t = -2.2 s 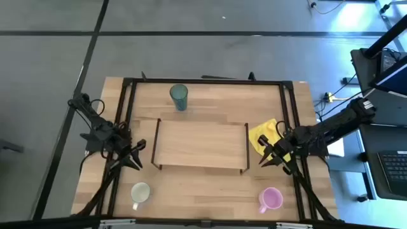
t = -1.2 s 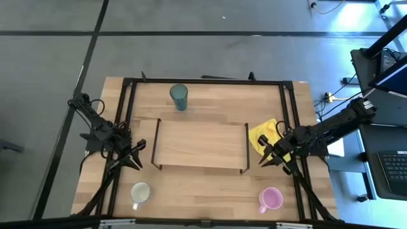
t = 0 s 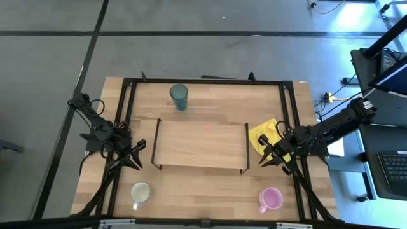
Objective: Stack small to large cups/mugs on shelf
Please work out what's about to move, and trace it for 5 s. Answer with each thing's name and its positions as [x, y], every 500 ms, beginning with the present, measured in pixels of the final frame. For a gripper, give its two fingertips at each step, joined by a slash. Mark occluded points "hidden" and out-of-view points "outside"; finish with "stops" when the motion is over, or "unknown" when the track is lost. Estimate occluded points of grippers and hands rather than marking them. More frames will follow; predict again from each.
robot's right gripper: [261, 167]/[259, 165] [269, 157]/[266, 154] [239, 118]/[238, 115] [207, 94]/[206, 93] [188, 77]/[188, 76] [209, 59]/[209, 58] [223, 90]/[222, 89] [204, 42]/[205, 40] [197, 57]/[199, 55] [202, 66]/[202, 64] [195, 65]/[196, 63]

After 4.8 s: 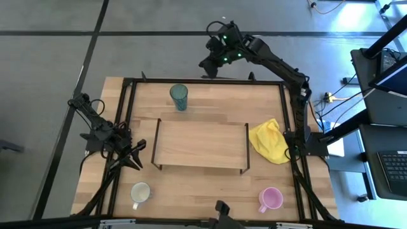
pink mug: [271, 199] [271, 199] [271, 199] [271, 199] [271, 199] [271, 199] [271, 199] [271, 199] [270, 199] [269, 199] [263, 192]
robot's left gripper: [142, 168]/[140, 170] [141, 170]/[139, 172] [142, 168]/[140, 170] [146, 160]/[144, 163] [144, 159]/[142, 161] [144, 158]/[142, 160] [145, 157]/[143, 159] [145, 157]/[143, 159] [145, 157]/[143, 159] [146, 155]/[144, 158] [148, 151]/[147, 154]
robot's right gripper: [199, 65]/[200, 64] [191, 68]/[191, 66] [219, 76]/[219, 73] [259, 109]/[261, 107] [272, 173]/[274, 171] [280, 188]/[281, 183] [275, 192]/[278, 181] [272, 195]/[275, 184] [271, 189]/[273, 185] [271, 185]/[271, 185] [269, 184]/[269, 183]

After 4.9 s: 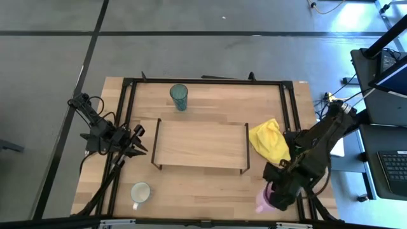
pink mug: [268, 198] [243, 166] [231, 153] [230, 144] [229, 141] stops
robot's left gripper: [148, 152]/[146, 154] [148, 151]/[147, 154] [148, 151]/[147, 154] [148, 151]/[147, 154] [148, 151]/[147, 154] [148, 151]/[147, 153] [133, 158]/[131, 160] [152, 146]/[151, 148] [150, 143]/[148, 144] [153, 139]/[153, 139] [148, 132]/[148, 132]
robot's right gripper: [272, 189]/[272, 189] [244, 153]/[244, 152] [230, 140]/[230, 139] [228, 136]/[227, 135] [227, 133]/[226, 131] [223, 131]/[221, 125] [216, 113]/[215, 105] [214, 105]/[215, 96] [231, 81]/[232, 80] [237, 73]/[237, 73] [239, 82]/[239, 82]

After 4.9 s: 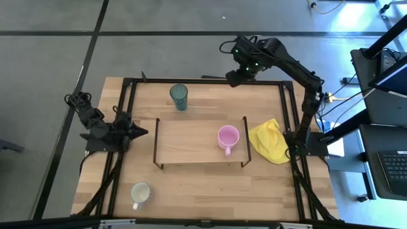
robot's left gripper: [148, 132]/[148, 132] [149, 133]/[149, 133] [149, 133]/[149, 133] [149, 133]/[149, 133] [149, 133]/[149, 133] [149, 133]/[149, 133] [137, 118]/[137, 118] [145, 118]/[145, 118] [159, 100]/[159, 100] [160, 113]/[160, 113] [157, 119]/[157, 119]
robot's right gripper: [239, 80]/[239, 80] [245, 96]/[245, 96] [248, 111]/[248, 111] [244, 118]/[244, 118] [245, 121]/[245, 121] [247, 118]/[248, 118] [226, 102]/[229, 98] [218, 88]/[221, 83] [223, 94]/[227, 89] stops

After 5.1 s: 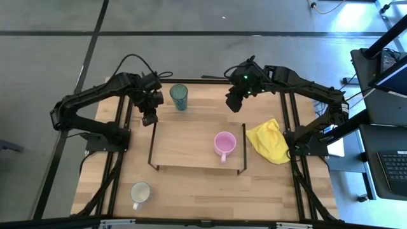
tall teal cup: [179, 97] [179, 97] [179, 97] [179, 97] [179, 97] [179, 97] [179, 97] [179, 97] [179, 95] [177, 91] [169, 105]
robot's left gripper: [157, 119]/[157, 119] [155, 123]/[155, 123] [161, 116]/[161, 116] [168, 105]/[168, 105] [176, 93]/[176, 96] [175, 98]/[174, 102] [177, 98]/[175, 102] [177, 99]/[176, 103] [176, 100]/[176, 100] [174, 91]/[174, 91] [172, 107]/[172, 107]
robot's right gripper: [226, 96]/[229, 91] [227, 94]/[231, 89] [228, 93]/[231, 88] [226, 96]/[230, 91] [227, 108]/[232, 101] [228, 109]/[233, 101] [229, 108]/[235, 100] [230, 108]/[235, 100] [232, 107]/[238, 99] [234, 102]/[240, 94] [236, 95]/[242, 87]

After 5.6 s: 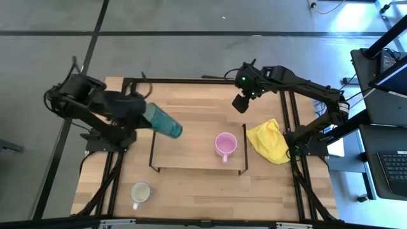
tall teal cup: [161, 121] [160, 139] stops
robot's left gripper: [151, 127]/[151, 127] [152, 144]/[152, 144] stops
robot's right gripper: [236, 101]/[242, 93] [227, 82]/[233, 73] [226, 88]/[232, 80] [226, 89]/[232, 81] [226, 89]/[232, 81] [225, 89]/[232, 81] [196, 105]/[197, 103] [183, 148]/[183, 148] [175, 156]/[175, 156] [171, 150]/[171, 150] [170, 152]/[170, 152]

